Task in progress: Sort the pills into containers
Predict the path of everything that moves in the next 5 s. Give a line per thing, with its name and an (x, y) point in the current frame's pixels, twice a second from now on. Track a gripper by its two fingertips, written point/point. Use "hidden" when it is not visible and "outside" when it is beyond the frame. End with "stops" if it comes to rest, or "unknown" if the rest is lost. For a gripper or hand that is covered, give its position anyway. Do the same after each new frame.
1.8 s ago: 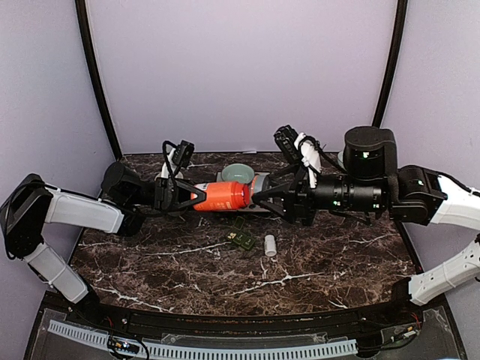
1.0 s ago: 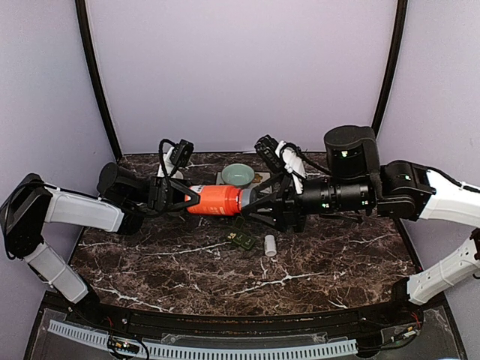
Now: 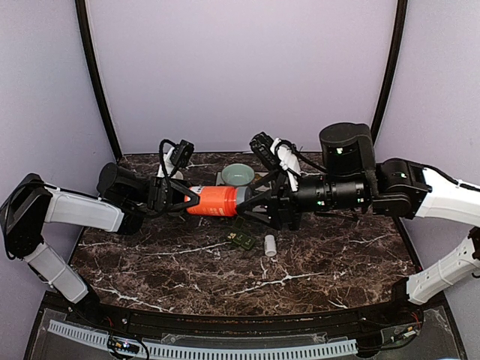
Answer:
orange pill bottle: (213, 201) (210, 200) (209, 199) (208, 194) (207, 189) (205, 185) (203, 187) (201, 187) (199, 187) (198, 187) (195, 188)
grey bottle cap: (242, 199) (238, 198) (236, 198) (235, 193) (234, 185) (229, 172) (218, 162) (213, 162) (211, 163) stops
robot's left gripper: (213, 202)/(198, 201) (211, 201)/(196, 200) (210, 200)/(196, 201) (209, 194)/(195, 197) (208, 188)/(194, 194) (208, 185)/(195, 194) (213, 204)/(205, 214) (206, 196)/(204, 207) (206, 196)/(205, 207) (200, 192)/(204, 205) (196, 192)/(203, 207)
robot's right gripper: (238, 208)/(246, 192) (233, 206)/(241, 190) (232, 207)/(241, 191) (228, 202)/(238, 187) (225, 195)/(236, 183) (222, 180)/(233, 174) (206, 168)/(218, 167) (204, 164)/(216, 163) (203, 167)/(216, 164) (200, 169)/(214, 168) (199, 173)/(213, 173)

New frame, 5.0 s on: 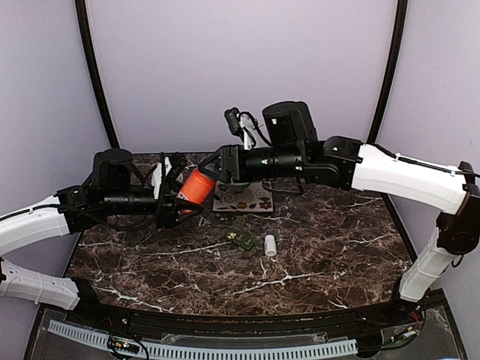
orange pill bottle: (195, 189) (190, 175) (186, 160) (181, 146) (195, 150) (210, 154) (218, 162) (219, 165) stops
grey bottle cap: (209, 167) (202, 152) (194, 136) (187, 120) (203, 125) (220, 130) (231, 138) (233, 140) stops
robot's left gripper: (196, 192)/(203, 207) (192, 188)/(202, 203) (195, 184)/(205, 199) (183, 148)/(195, 161) (194, 157)/(203, 172) (216, 164)/(216, 175) (227, 177)/(219, 186) (228, 182)/(218, 190) stops
robot's right gripper: (200, 173)/(213, 174) (197, 168)/(211, 171) (201, 164)/(217, 166) (207, 204)/(227, 203) (244, 189)/(263, 179) (264, 166)/(281, 149) (251, 165)/(265, 147) (241, 156)/(251, 146) (237, 147)/(246, 137) (231, 148)/(236, 141) (227, 146)/(231, 142)

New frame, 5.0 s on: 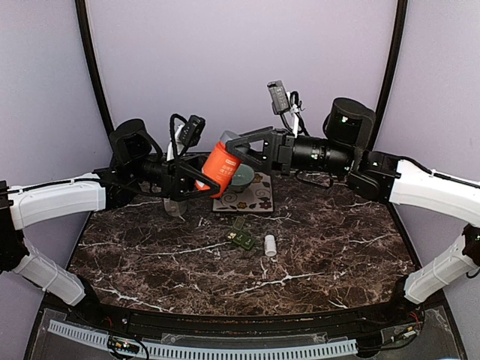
orange pill bottle: (219, 166) (219, 166) (220, 164) (222, 159) (224, 154) (222, 153) (220, 153) (222, 156) (213, 142) (208, 130) (217, 142)
grey bottle cap: (233, 142) (234, 141) (234, 138) (233, 134) (233, 129) (229, 129) (226, 129) (230, 132) (220, 117) (214, 105) (226, 117)
robot's left gripper: (230, 182)/(218, 189) (230, 181)/(218, 189) (231, 177)/(221, 185) (234, 169)/(228, 178) (234, 165)/(237, 176) (227, 161)/(237, 173) (219, 155)/(234, 167) (224, 158)/(238, 172) (215, 148)/(229, 159) (213, 138)/(221, 146) (241, 169)/(234, 174)
robot's right gripper: (227, 147)/(231, 142) (224, 143)/(228, 139) (222, 139)/(226, 136) (221, 132)/(228, 130) (221, 129)/(232, 128) (219, 129)/(232, 131) (216, 126)/(232, 129) (216, 135)/(237, 138) (227, 155)/(249, 154) (255, 158)/(274, 150) (270, 141)/(282, 132)

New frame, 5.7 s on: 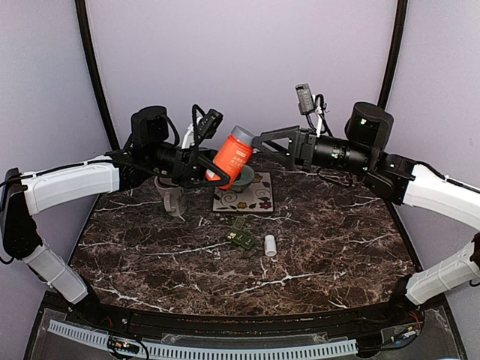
orange pill bottle: (230, 160) (232, 161) (234, 163) (233, 158) (230, 150) (227, 151) (228, 152) (230, 154) (230, 160) (238, 174) (253, 190)
grey bottle cap: (244, 136) (246, 137) (248, 139) (246, 134) (241, 126) (235, 129) (235, 131) (235, 133) (236, 138) (244, 151) (257, 168)
robot's left gripper: (238, 177)/(227, 181) (240, 179)/(229, 183) (242, 180)/(231, 183) (241, 178)/(231, 181) (241, 166)/(234, 171) (231, 161)/(239, 172) (223, 154)/(237, 166) (223, 153)/(240, 163) (224, 159)/(241, 170) (221, 162)/(240, 174) (207, 135)/(230, 144)
robot's right gripper: (255, 142)/(261, 137) (248, 136)/(252, 134) (241, 138)/(245, 136) (236, 135)/(240, 134) (228, 123)/(236, 123) (223, 127)/(234, 128) (222, 128)/(236, 130) (225, 130)/(240, 132) (227, 133)/(242, 135) (228, 137)/(243, 140) (243, 165)/(259, 166)

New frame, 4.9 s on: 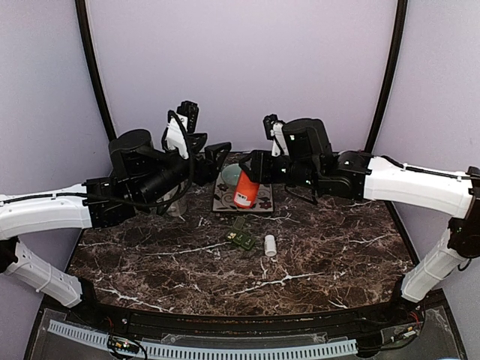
orange pill bottle: (247, 187) (272, 199) (306, 196) (312, 195) (314, 198) (314, 203) stops
grey bottle cap: (252, 164) (275, 178) (308, 178) (314, 179) (315, 183) (316, 187) (316, 188) (316, 188) (316, 188) hidden hidden
robot's left gripper: (208, 137)/(231, 146) (205, 142)/(228, 151) (203, 149)/(225, 159) (200, 150)/(222, 160) (198, 151)/(220, 160) (198, 153)/(220, 162) (198, 153)/(220, 162) (197, 154)/(219, 163) (188, 166)/(209, 171) (190, 196)/(201, 197) (206, 220)/(206, 220)
robot's right gripper: (241, 162)/(257, 163) (266, 177)/(282, 176) (300, 177)/(316, 176) (308, 178)/(324, 178) (310, 182)/(325, 183) (312, 187)/(326, 188) (312, 187)/(328, 189) (312, 184)/(332, 186) (303, 173)/(325, 174) (285, 174)/(299, 173) (257, 194)/(264, 192)

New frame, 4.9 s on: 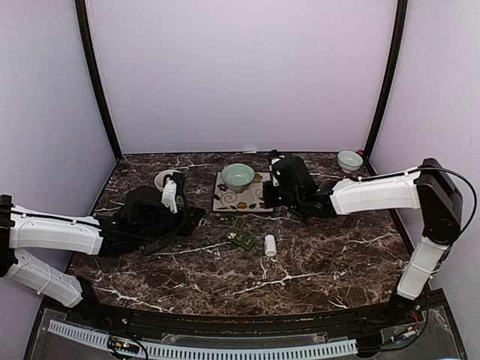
robot's left gripper: (201, 211)/(204, 212) (213, 234)/(213, 235) (222, 244)/(223, 245) (227, 246)/(227, 246) (229, 247)/(229, 247) (227, 247)/(228, 247) (227, 244)/(227, 244) (225, 243)/(226, 243) stops
robot's right gripper: (264, 188)/(272, 186) (250, 203)/(256, 201) (250, 208)/(256, 206) (248, 212)/(254, 211) (247, 215)/(253, 213) (245, 217)/(251, 216) (243, 220)/(249, 218) (240, 223)/(246, 221) (236, 228)/(246, 224) (233, 230)/(244, 225) (229, 234)/(240, 229)

